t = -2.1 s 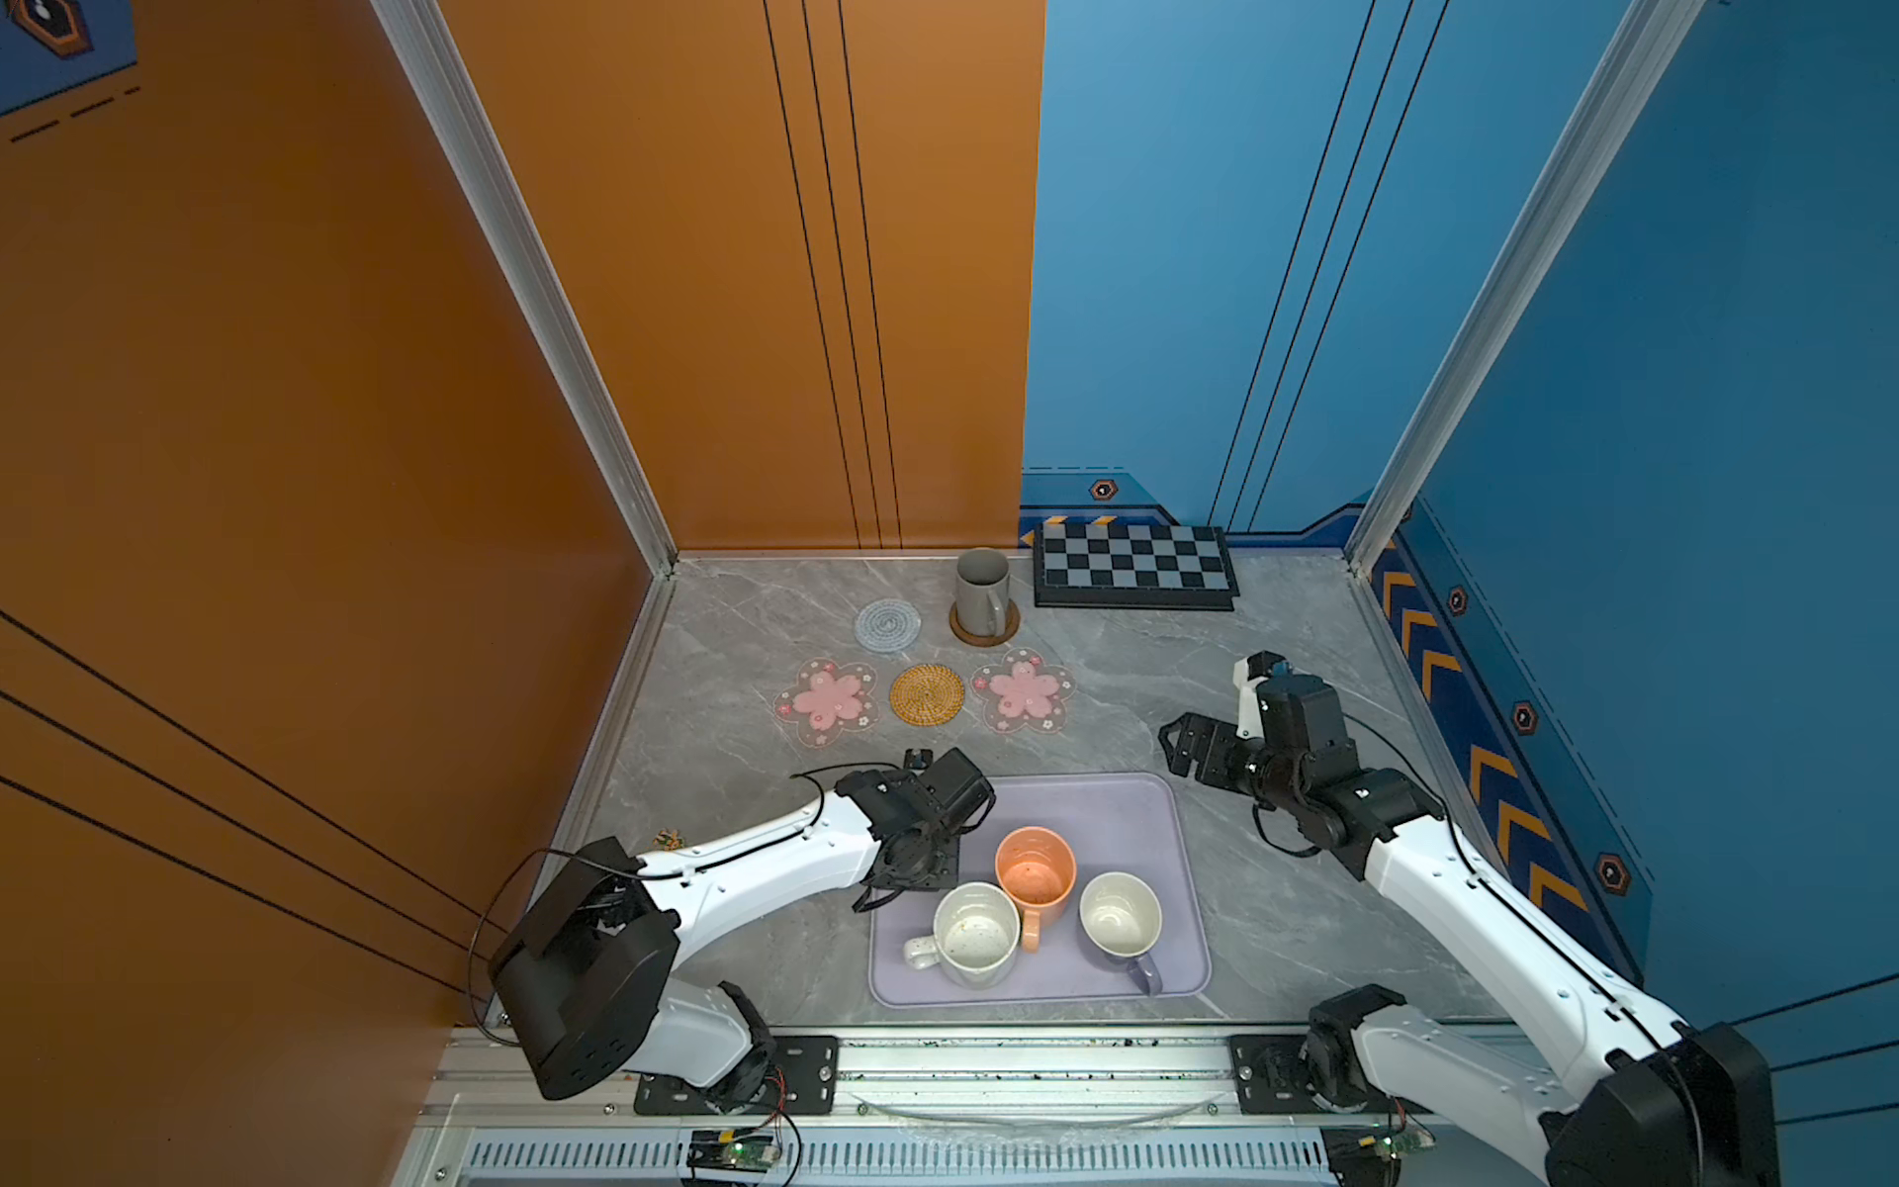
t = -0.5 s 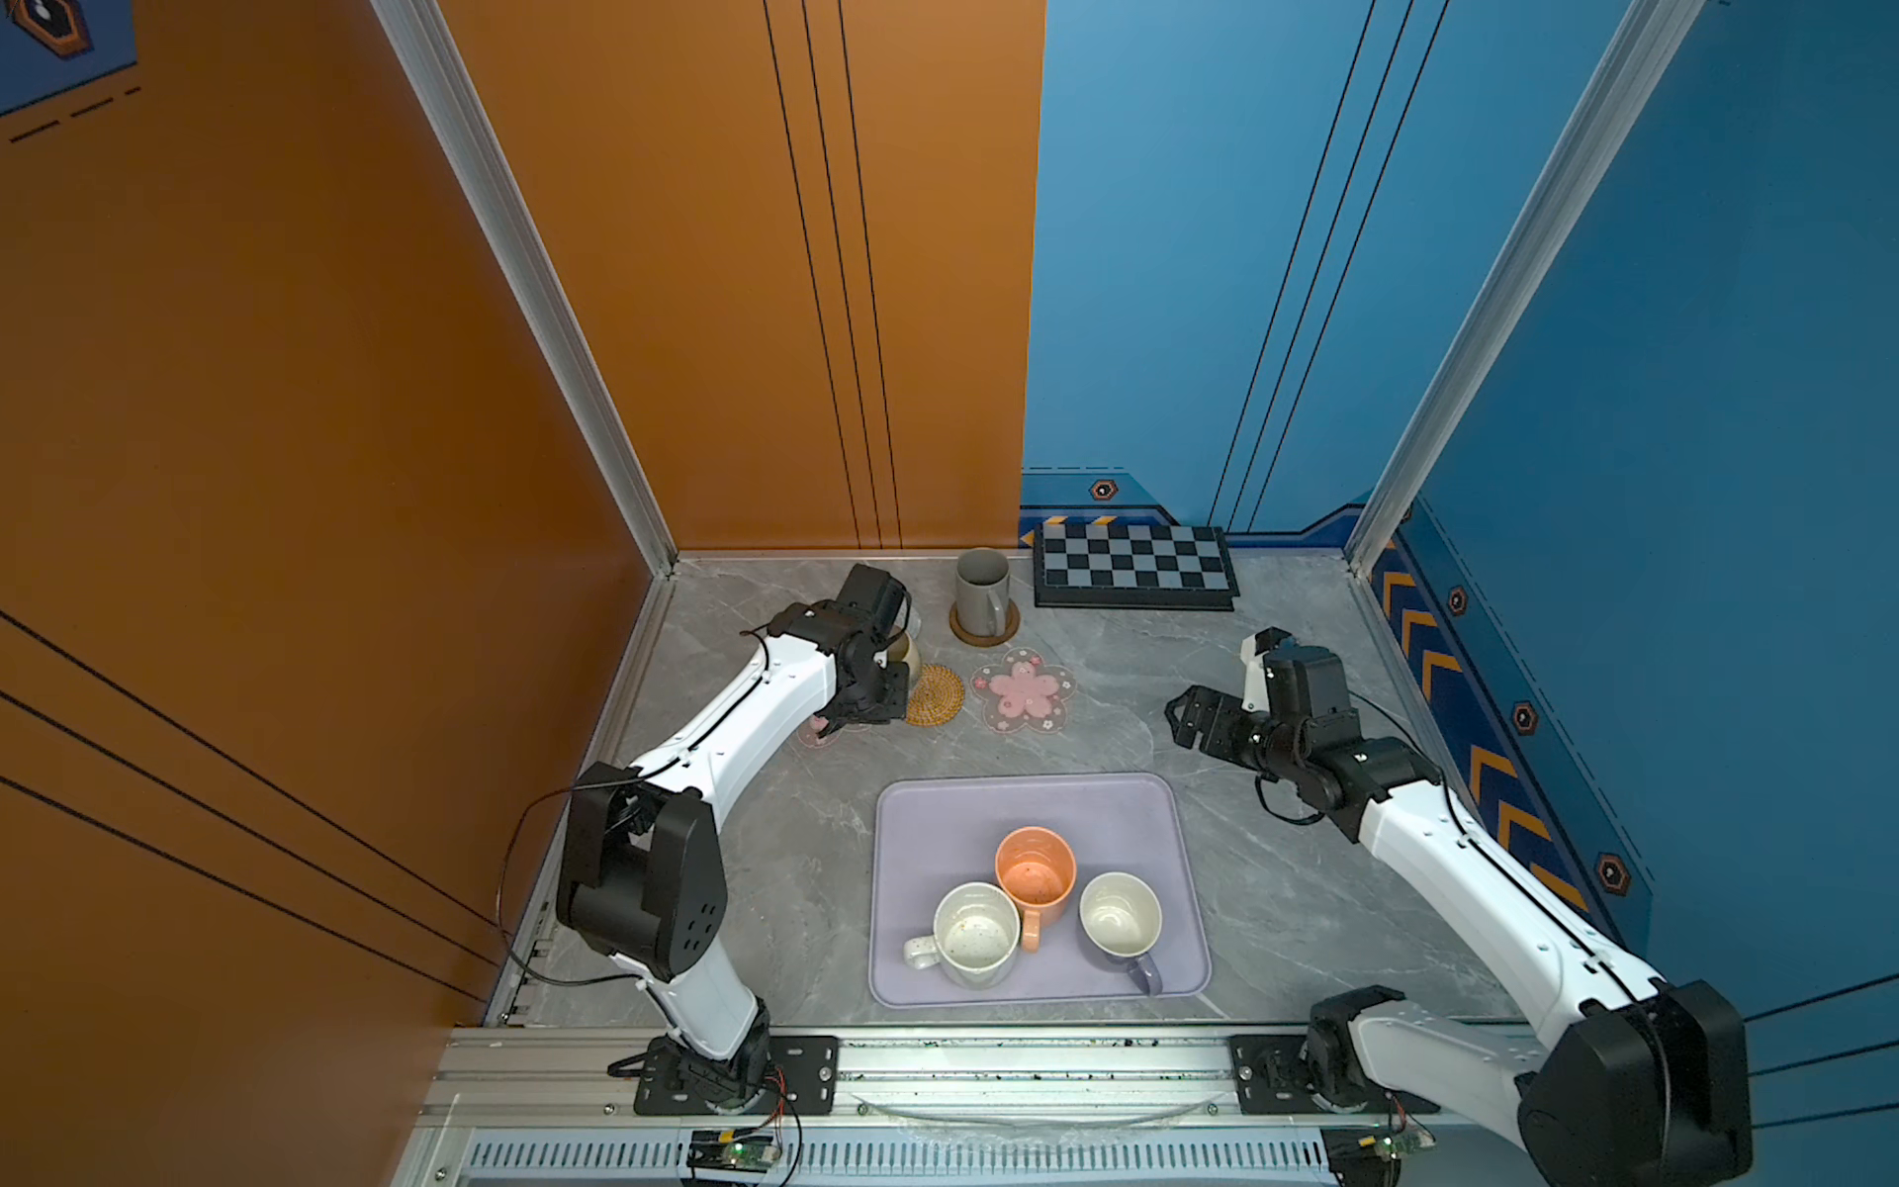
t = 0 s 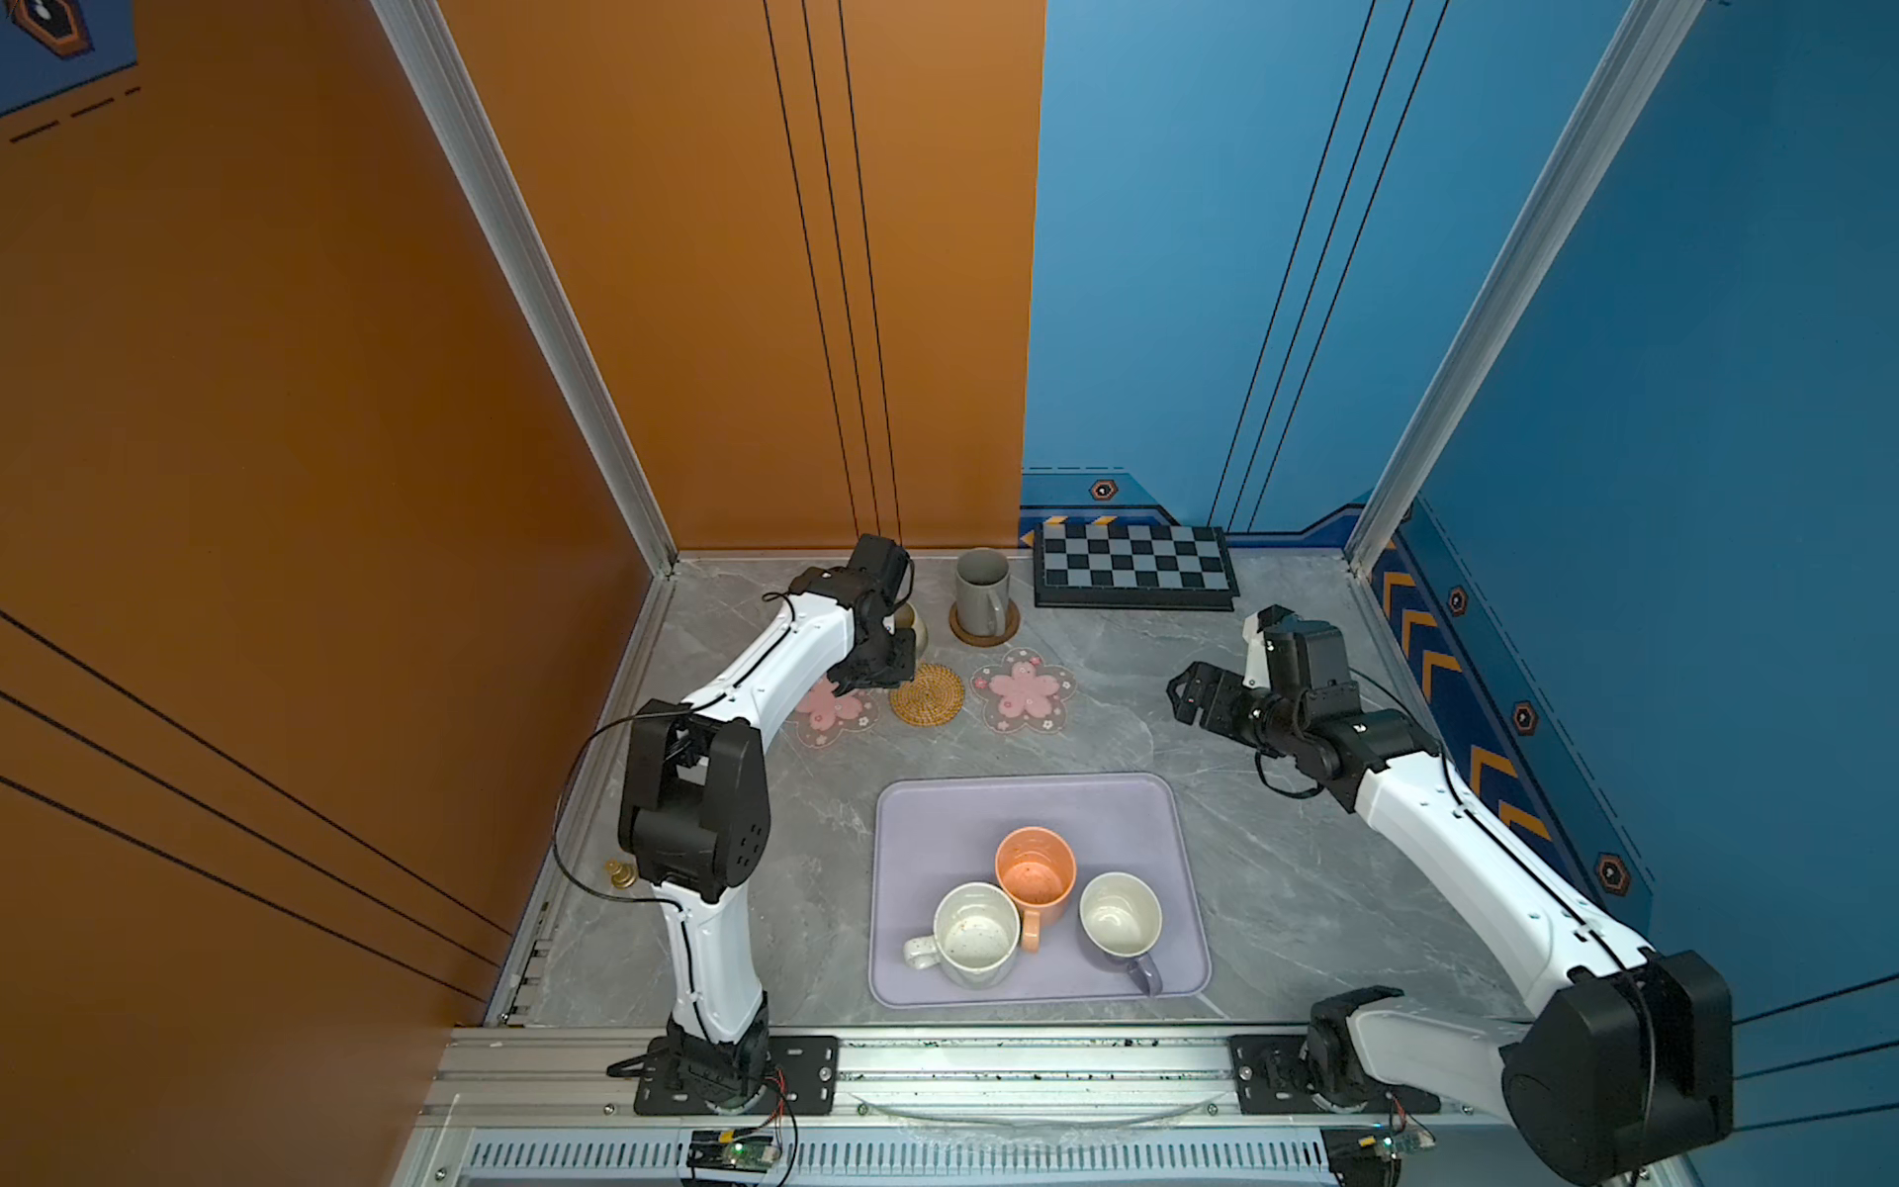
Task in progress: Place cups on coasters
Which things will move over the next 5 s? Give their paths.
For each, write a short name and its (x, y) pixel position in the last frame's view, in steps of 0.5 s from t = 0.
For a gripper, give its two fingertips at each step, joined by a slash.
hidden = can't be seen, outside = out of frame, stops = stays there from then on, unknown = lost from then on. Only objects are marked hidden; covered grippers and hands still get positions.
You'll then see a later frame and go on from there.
robot's left gripper: (880, 678)/(892, 678) (882, 655)/(894, 654) (877, 641)/(888, 639) (875, 630)/(886, 629) (880, 640)/(891, 639) (882, 641)/(893, 640) (872, 637)/(902, 632) (868, 649)/(898, 644) (850, 643)/(882, 640) (841, 663)/(877, 661) (811, 739)/(849, 735)
robot's right gripper: (1170, 687)/(1232, 710) (1165, 674)/(1227, 698) (1154, 664)/(1214, 688) (1144, 661)/(1201, 684) (1140, 665)/(1196, 688) (1137, 669)/(1193, 691) (1124, 675)/(1180, 694) (1114, 680)/(1169, 697) (1109, 679)/(1167, 691) (1124, 695)/(1186, 704) (1126, 751)/(1188, 757)

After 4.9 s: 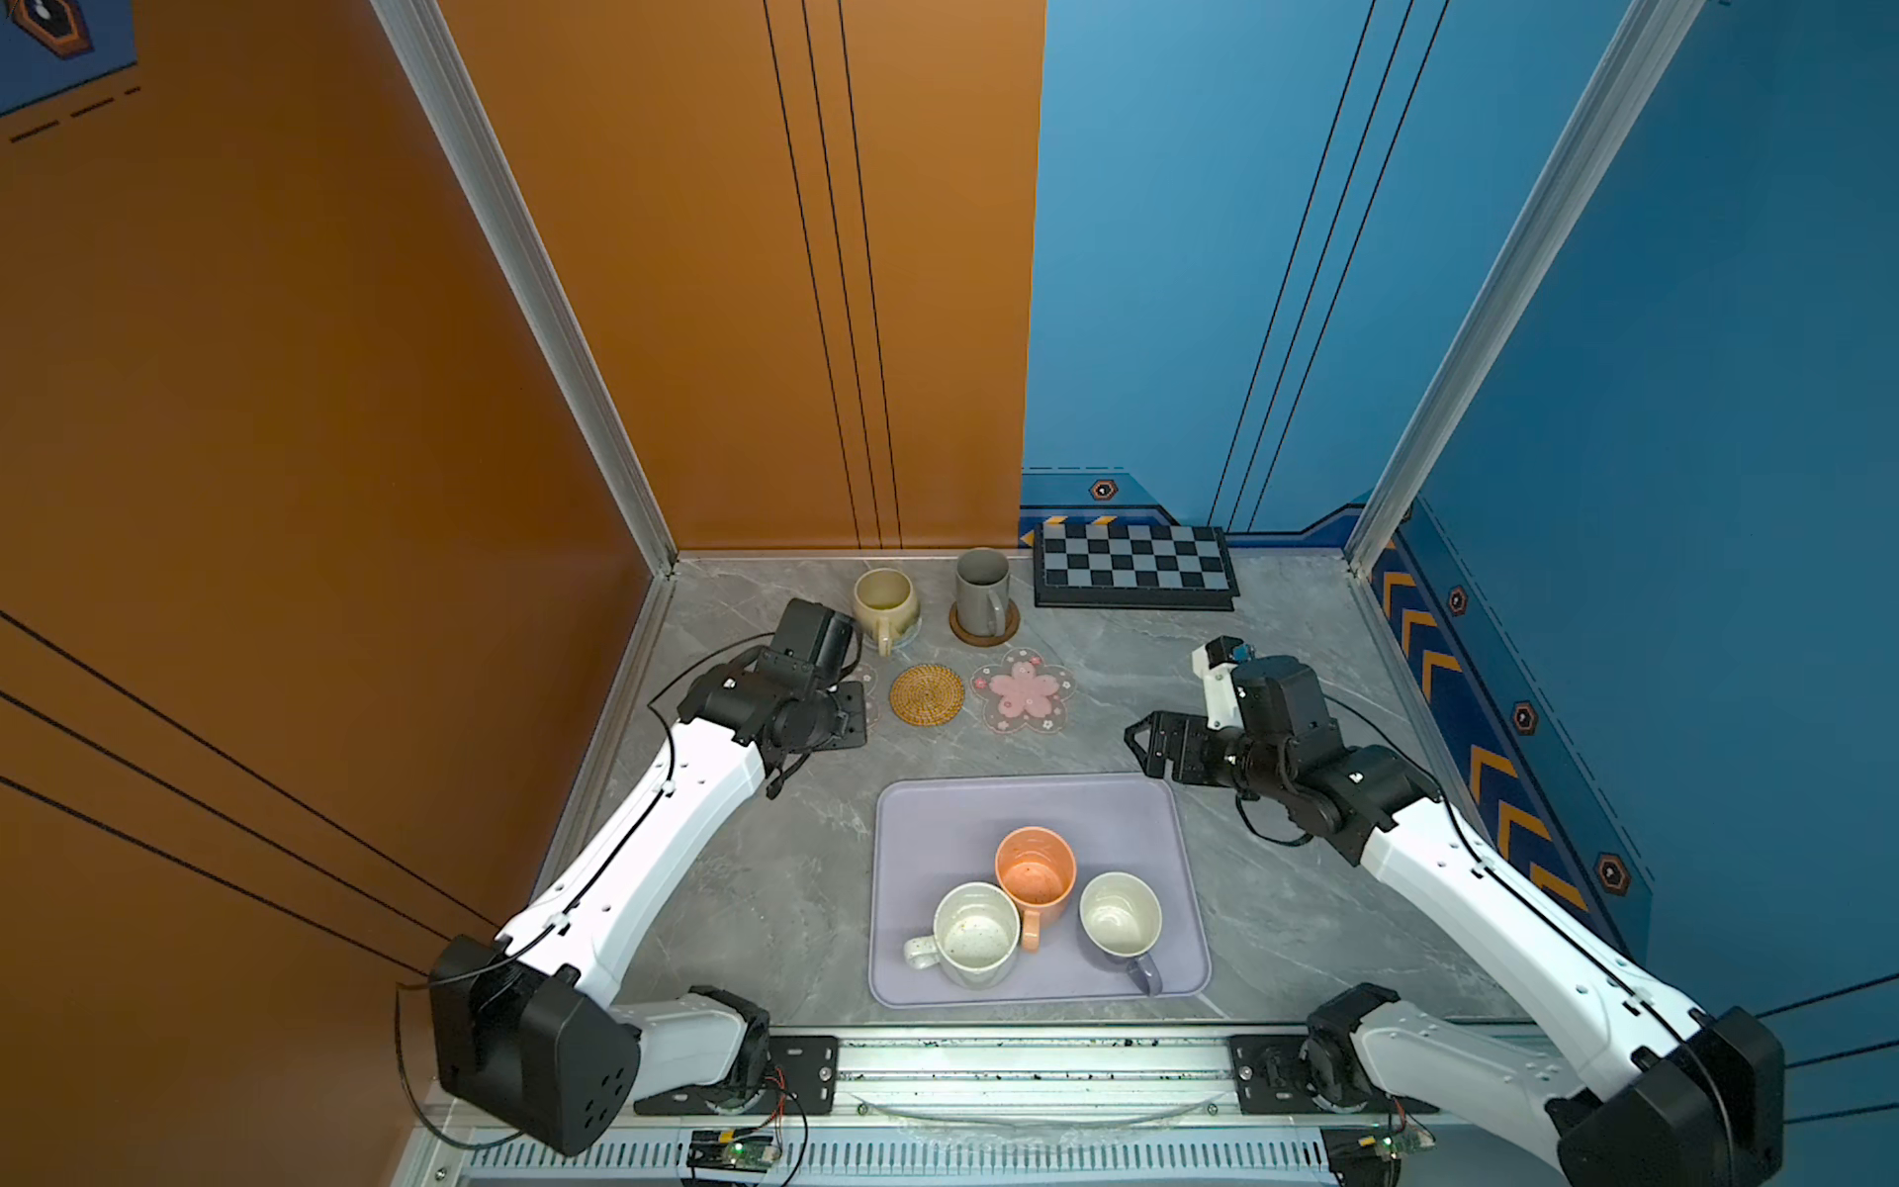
robot's left gripper: (815, 721)/(854, 717) (816, 793)/(852, 790) (841, 816)/(875, 816) (859, 871)/(892, 875) (857, 910)/(891, 913) (852, 905)/(887, 907) (844, 895)/(879, 896) stops
robot's right gripper: (1127, 736)/(1188, 743) (1149, 816)/(1214, 821) (1167, 857)/(1234, 864) (1155, 906)/(1220, 903) (1146, 951)/(1208, 935) (1132, 990)/(1191, 964) (1126, 982)/(1180, 959) (1123, 994)/(1165, 974) (1135, 982)/(1170, 969) (1134, 969)/(1162, 960) (1133, 959)/(1147, 953)

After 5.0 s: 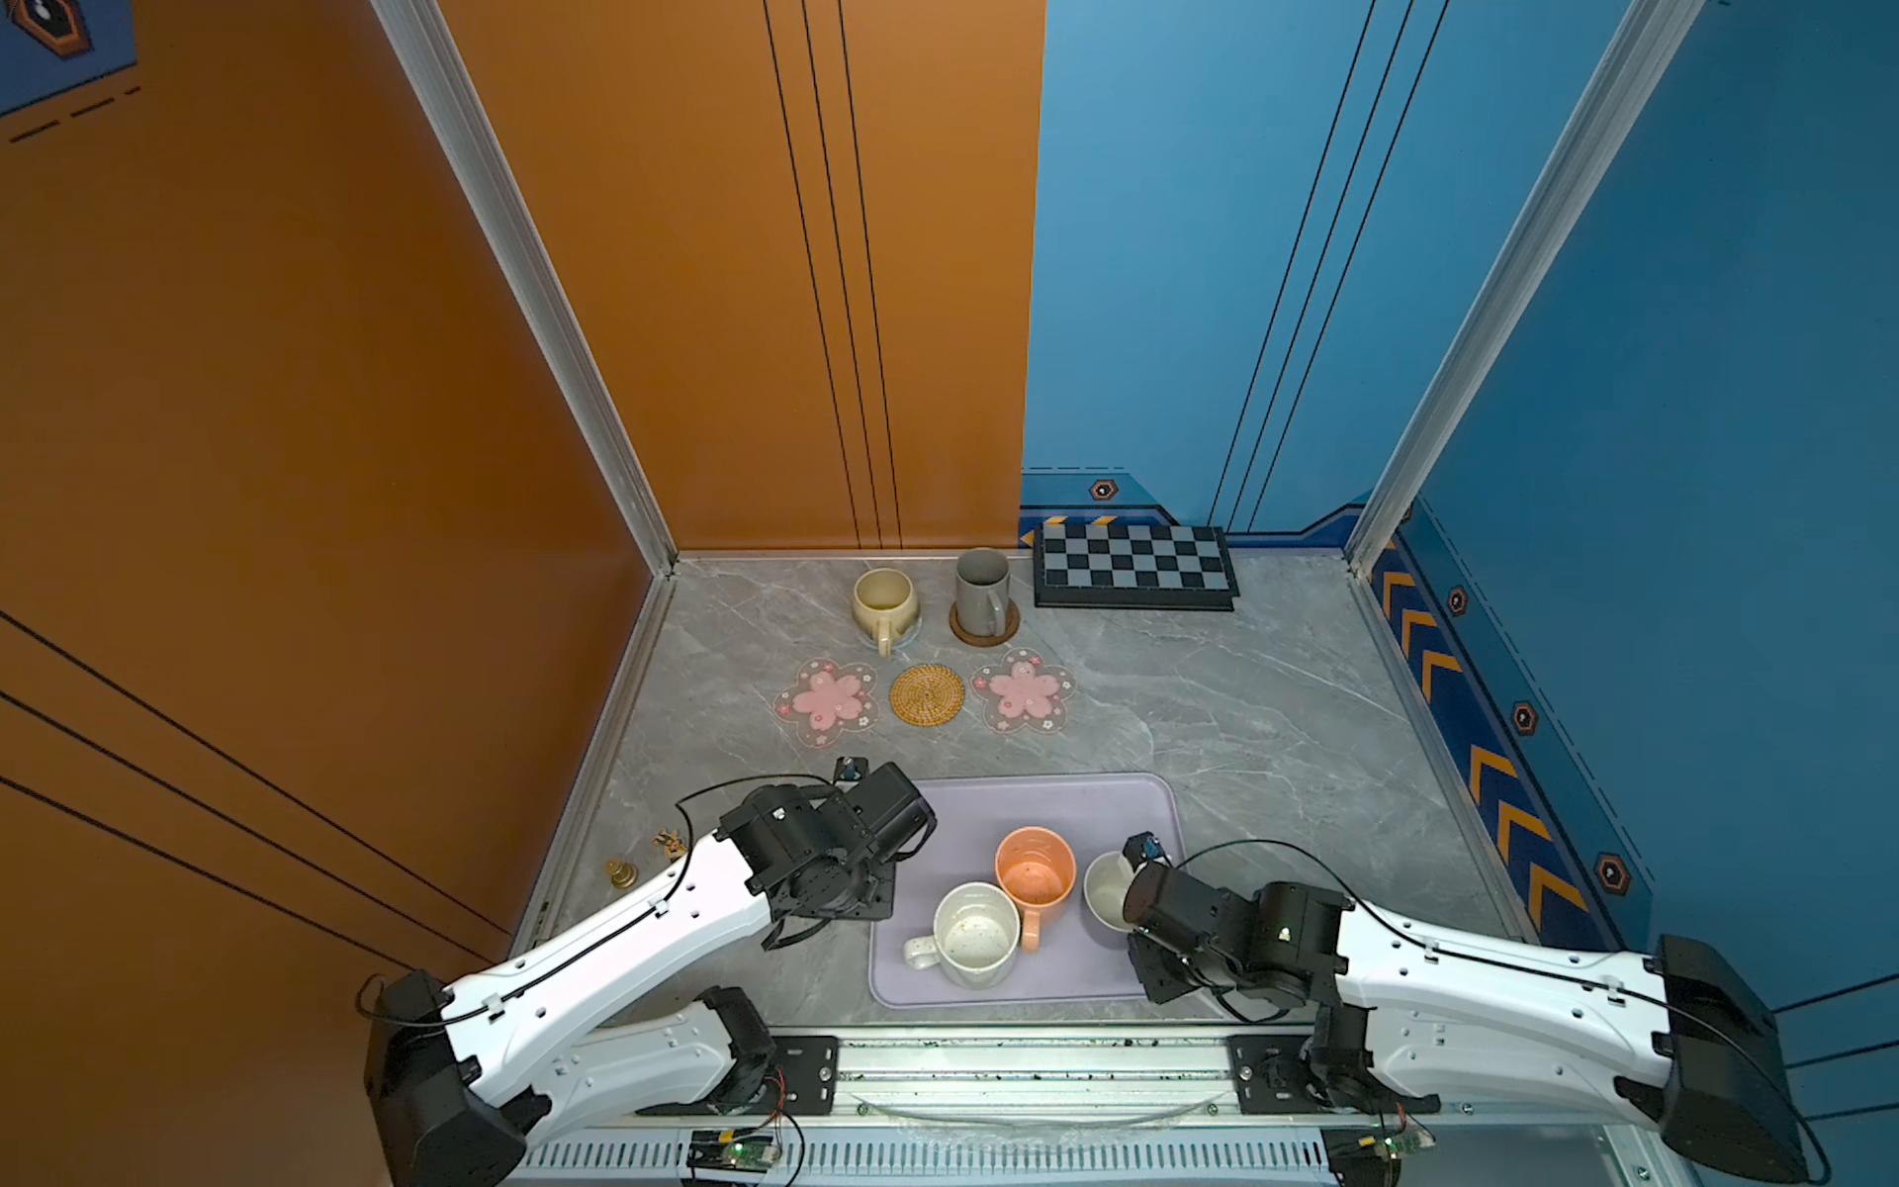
lavender mug with cream interior: (1122, 896) (1128, 881) (1116, 804) (1072, 728) (1040, 678) stops
robot's left gripper: (837, 888)/(873, 890) (835, 880)/(871, 880) (829, 867)/(865, 866) (820, 848)/(855, 845) (801, 840)/(836, 833) (790, 836)/(825, 827) stops
robot's right gripper: (1133, 959)/(1147, 953) (1139, 940)/(1149, 936) (1128, 860)/(1138, 856) (1083, 777)/(1093, 774) (1048, 723)/(1058, 721) (1043, 705)/(1052, 704) (1034, 703)/(1043, 702) stops

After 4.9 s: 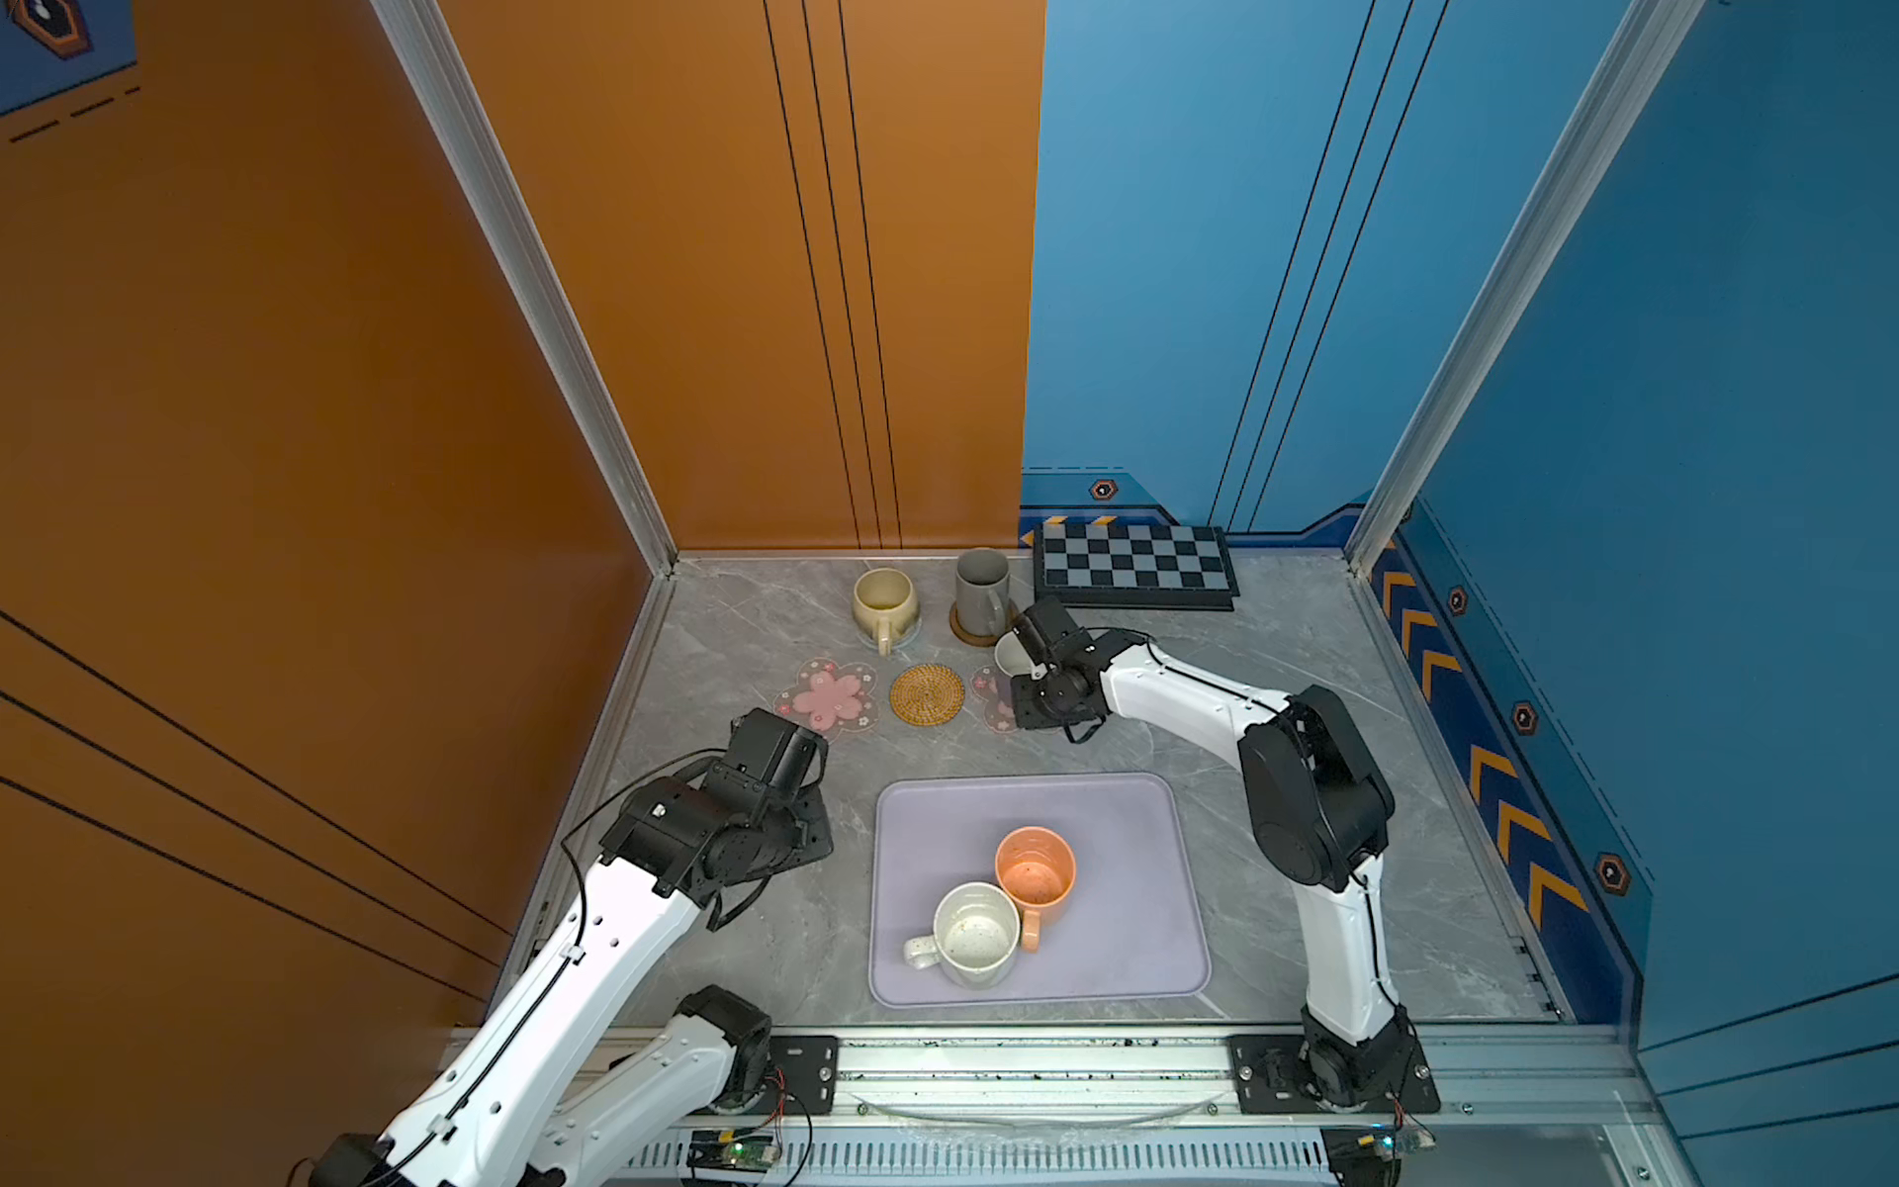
robot's left gripper: (784, 840)/(818, 829) (786, 842)/(820, 830) (785, 845)/(820, 833) (785, 849)/(820, 837) (814, 861)/(852, 855) (839, 875)/(877, 876) (868, 918)/(904, 929) (894, 942)/(928, 962) (888, 954)/(921, 976) (901, 952)/(936, 980) (914, 961)/(947, 989)
robot's right gripper: (1024, 712)/(1042, 710) (1020, 706)/(1039, 705) (1025, 704)/(1036, 704) (1016, 693)/(1041, 691) (1038, 667)/(1066, 666) (1106, 716)/(1138, 715) (1146, 736)/(1181, 737) stops

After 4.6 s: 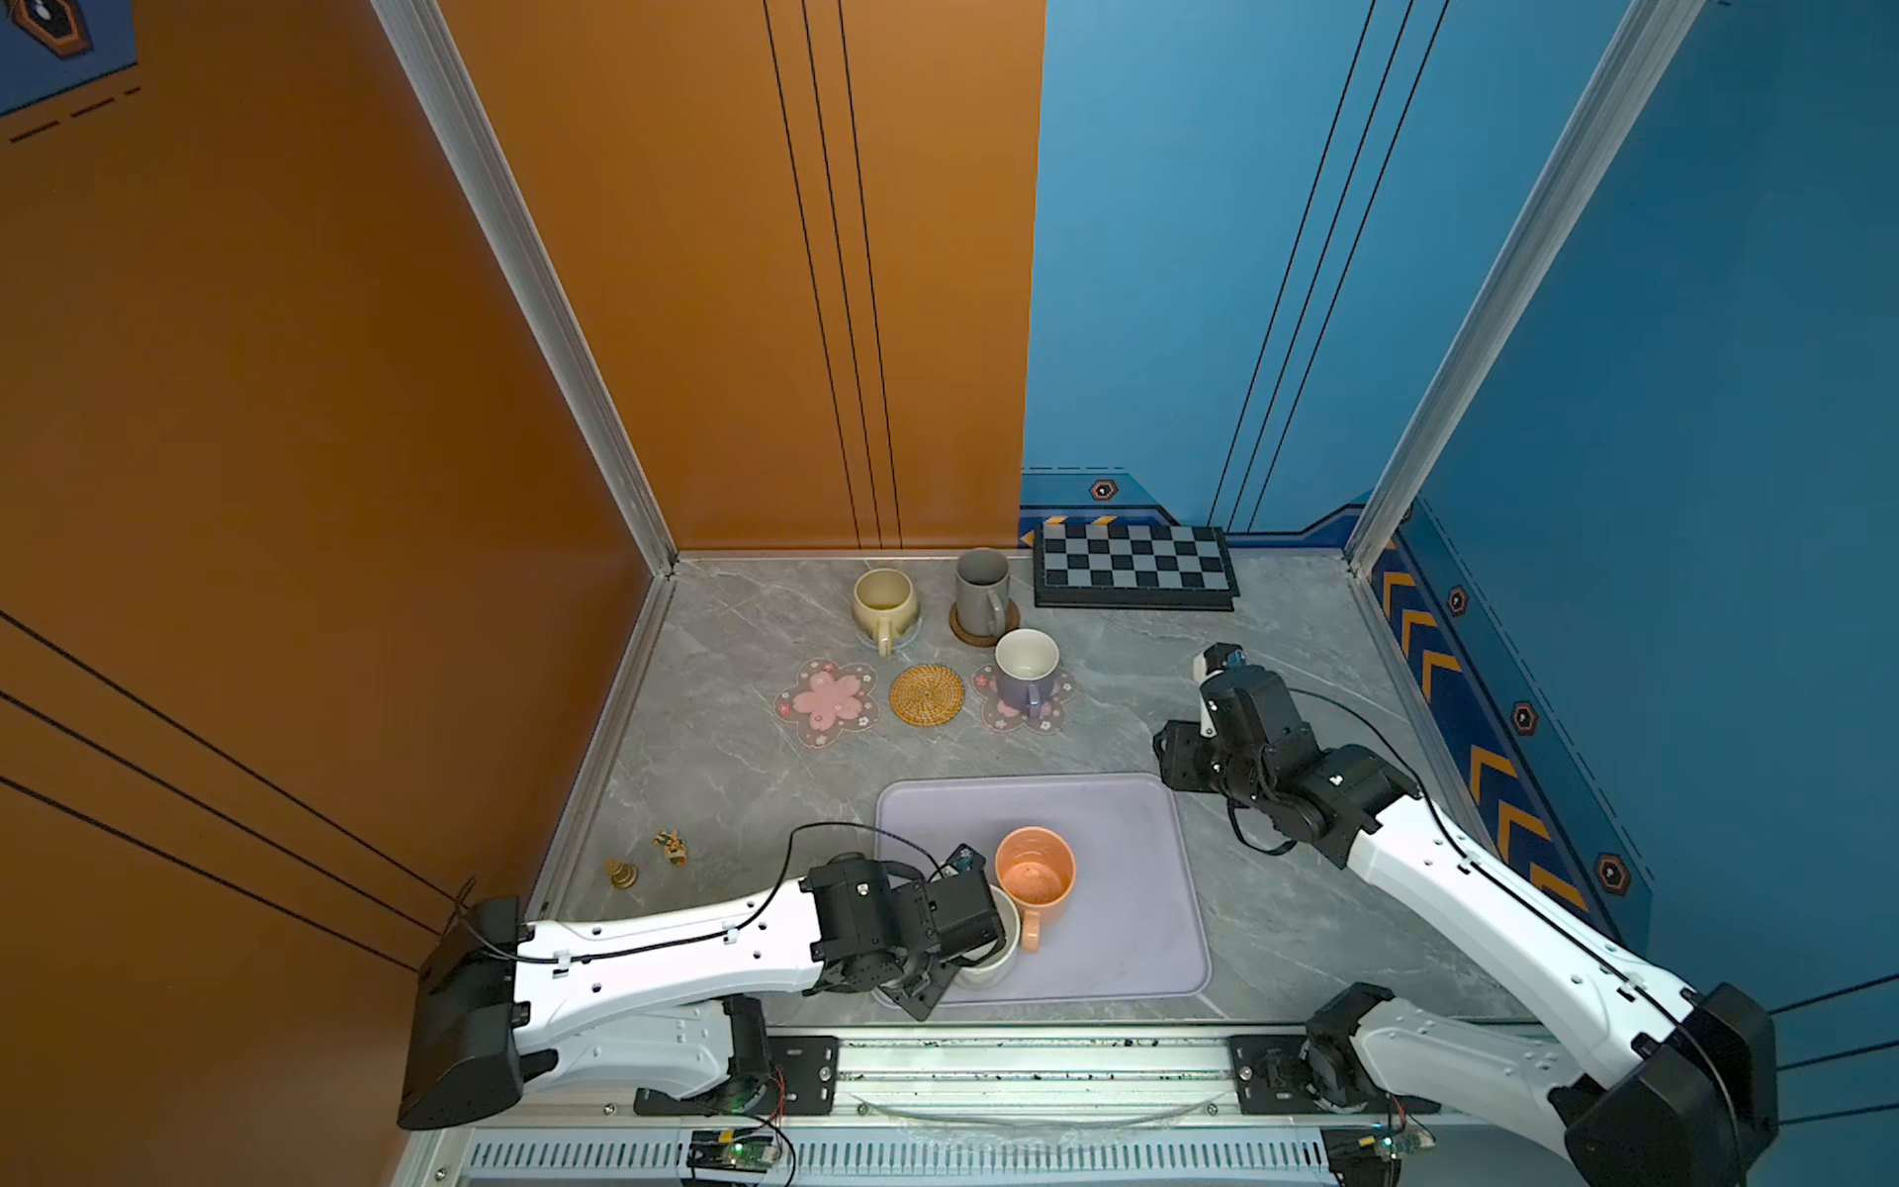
robot's left gripper: (901, 953)/(935, 981) (918, 964)/(951, 993) (926, 972)/(959, 999) (916, 970)/(948, 990) (922, 975)/(949, 991) (939, 978)/(953, 987) (940, 979)/(953, 986) (934, 975)/(948, 982) (928, 974)/(941, 980) (921, 975)/(935, 982) (908, 962)/(949, 981)

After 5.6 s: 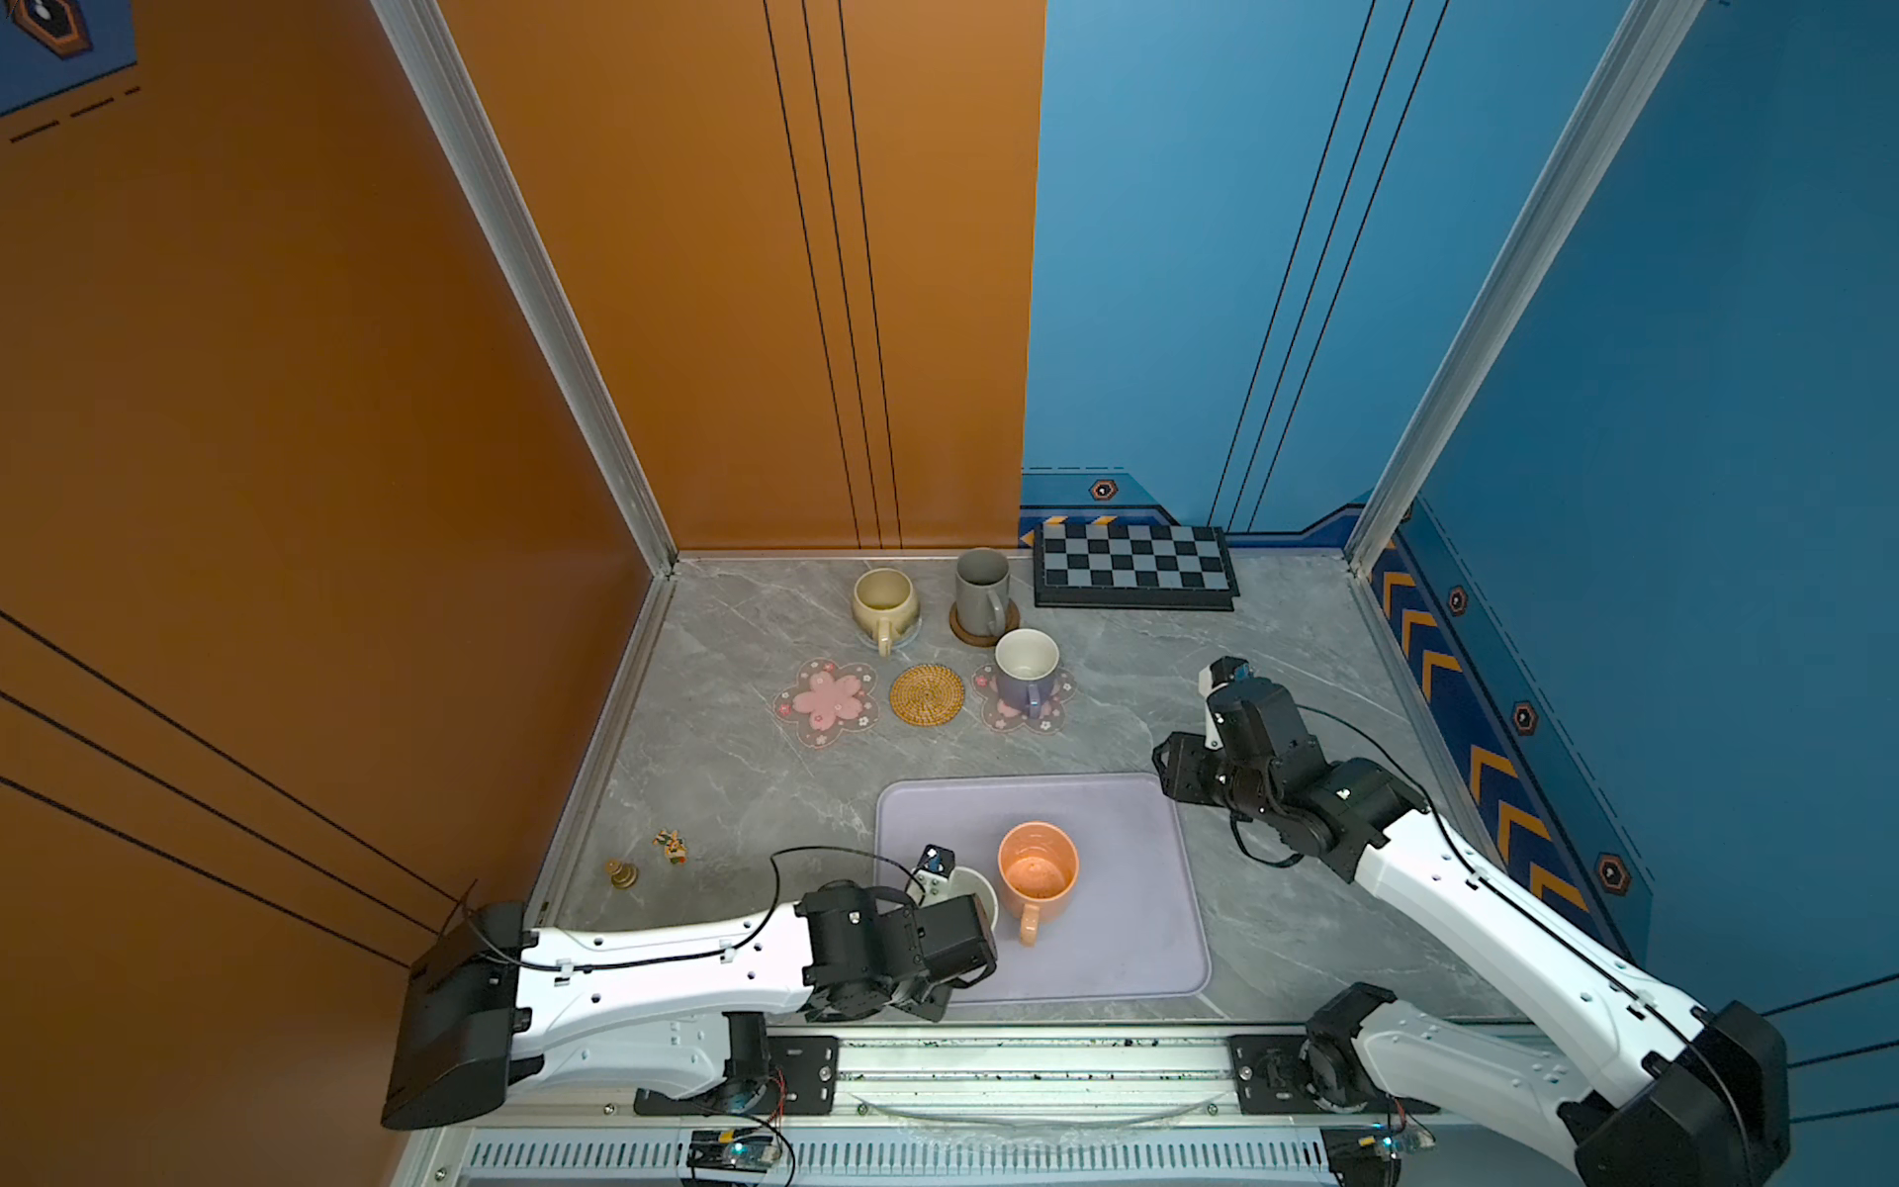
white mug: (955, 914) (958, 908) (958, 902) (964, 887) (967, 878) hidden hidden hidden (825, 662) stops
robot's left gripper: (903, 962)/(941, 976) (927, 965)/(946, 972) (932, 964)/(946, 968) (928, 959)/(941, 965) (916, 921)/(930, 925) (869, 825)/(883, 827) (817, 771)/(832, 771) (809, 749)/(823, 749) (812, 721)/(826, 720) stops
robot's right gripper: (1154, 756)/(1188, 761) (1155, 761)/(1189, 766) (1156, 761)/(1190, 766) (1156, 763)/(1190, 768) (1161, 761)/(1195, 766) (1165, 757)/(1198, 761) (1161, 741)/(1195, 746) (1154, 686)/(1188, 691) (1150, 686)/(1183, 691) stops

